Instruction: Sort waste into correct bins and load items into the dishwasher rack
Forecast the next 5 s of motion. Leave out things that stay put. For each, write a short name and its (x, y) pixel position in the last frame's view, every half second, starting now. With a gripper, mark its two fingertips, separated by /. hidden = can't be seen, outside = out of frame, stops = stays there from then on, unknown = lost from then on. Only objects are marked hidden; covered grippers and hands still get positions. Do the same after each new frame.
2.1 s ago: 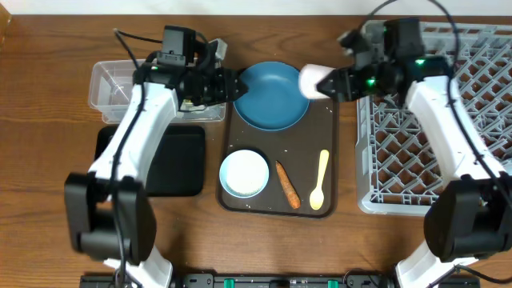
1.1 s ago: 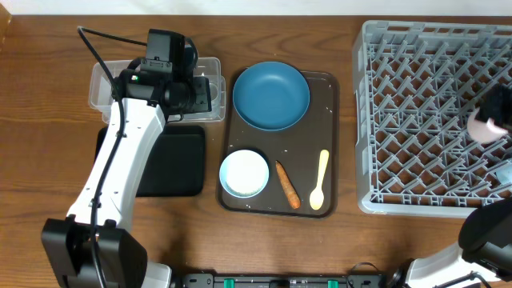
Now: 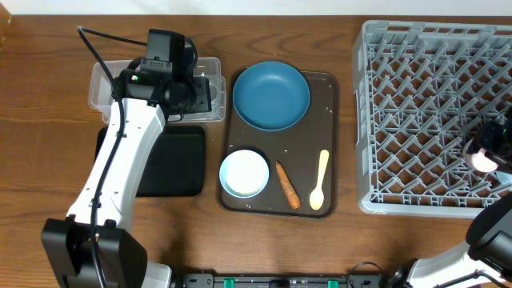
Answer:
pink cup: (482, 157) (482, 168) (475, 166) (478, 165) stops
robot's right gripper: (473, 152)/(496, 166) (471, 163)/(495, 177) (466, 149)/(503, 172) (465, 133)/(498, 155) (376, 96)/(408, 98) (298, 149)/(330, 143) (300, 180)/(331, 178) (304, 182)/(324, 180) (314, 181)/(321, 181) stops

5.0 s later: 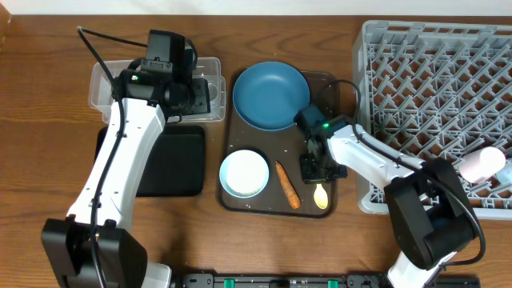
yellow spoon: (319, 180) (323, 160) (337, 142) (363, 125) (382, 124) (382, 136) (374, 150) stops
dark blue plate: (271, 96) (271, 96) (271, 96) (271, 96) (271, 96) (271, 96) (271, 96) (271, 96) (272, 96) (275, 97) (307, 72)
robot's right gripper: (316, 180)/(318, 180) (319, 164)/(321, 164) (337, 142)/(338, 142) (358, 129)/(358, 129) (390, 119)/(390, 119) (377, 140)/(379, 140) (374, 140)/(381, 140) (356, 76)/(372, 75) (303, 78)/(320, 75) (308, 97)/(311, 97) (328, 81)/(328, 81)

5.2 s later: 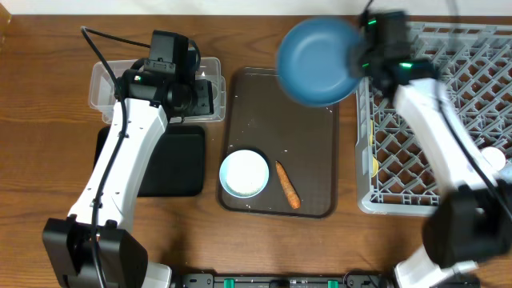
robot's left gripper: (188, 102)/(210, 101) (188, 102)/(210, 101) (188, 102)/(210, 101) (188, 102)/(210, 101) (188, 102)/(210, 101) (188, 102)/(210, 101) (188, 102)/(210, 101) (188, 103)/(210, 102) (188, 108)/(209, 106) (201, 122)/(223, 120) (240, 150)/(261, 149)
robot's right gripper: (364, 51)/(364, 51) outside outside outside outside outside outside (412, 68)/(449, 61) (314, 122)/(340, 108) (292, 135)/(318, 121) (319, 112)/(351, 105)

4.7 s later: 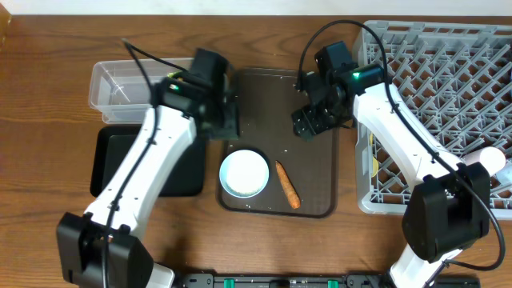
light blue bowl: (244, 173) (244, 173) (244, 173) (247, 172) (242, 162) (239, 157) hidden (178, 140) (163, 144) stops
white rice: (244, 173) (244, 173) (244, 173) (247, 172) (242, 162) (239, 158) hidden (175, 142) (155, 156) (157, 165) (160, 168)
robot's left gripper: (216, 132)/(237, 131) (248, 155)/(269, 154) (256, 165)/(276, 163) (263, 165)/(274, 164) (262, 159)/(264, 159) (261, 155)/(262, 155) (257, 142)/(257, 142) (200, 130)/(200, 129) (168, 133)/(169, 132) (163, 134)/(163, 133) (162, 131)/(162, 131)
robot's right gripper: (297, 130)/(324, 119) (335, 96)/(369, 91) (362, 85)/(397, 85) stops

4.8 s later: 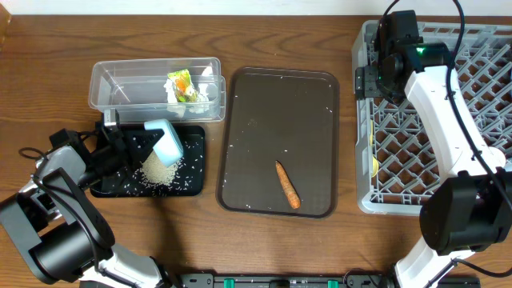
light blue bowl: (164, 142) (169, 148) (165, 141) (173, 132) (181, 123) (228, 86) (262, 98) (279, 107) (290, 111) (295, 111) (291, 111)
robot's left gripper: (163, 132)/(163, 132) (162, 131)/(161, 130) (158, 125)/(157, 124) (157, 124)/(157, 124) (178, 116)/(178, 116) (241, 82)/(242, 83) (284, 105)/(284, 105) (286, 106)/(296, 109) (254, 122)/(271, 125) (216, 124)/(236, 124) (216, 126)/(235, 125)
robot's right gripper: (362, 89)/(398, 88) (362, 89)/(398, 88) (362, 89)/(398, 88) (362, 89)/(398, 89) (362, 89)/(398, 88) (362, 89)/(398, 89) (362, 92)/(398, 91) (359, 92)/(399, 91) (340, 82)/(378, 81) (305, 95)/(333, 90) (313, 108)/(315, 108)

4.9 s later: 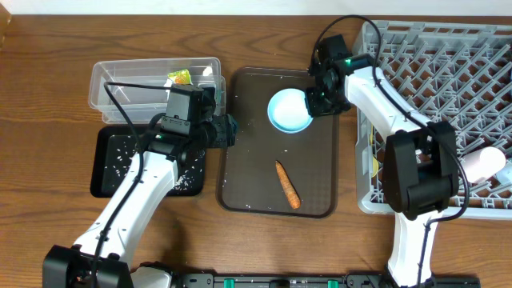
light blue bowl: (290, 110) (292, 111) (293, 112) (299, 106) (328, 75) (357, 44) hidden hidden (498, 78) hidden hidden
robot's right gripper: (311, 111)/(319, 110) (314, 108)/(314, 108) (312, 110)/(316, 109) (312, 111)/(316, 111) (314, 113)/(314, 113) (393, 34)/(393, 34) (504, 22)/(504, 22) outside (508, 75)/(508, 75) (474, 72)/(481, 70) (430, 88)/(452, 83)

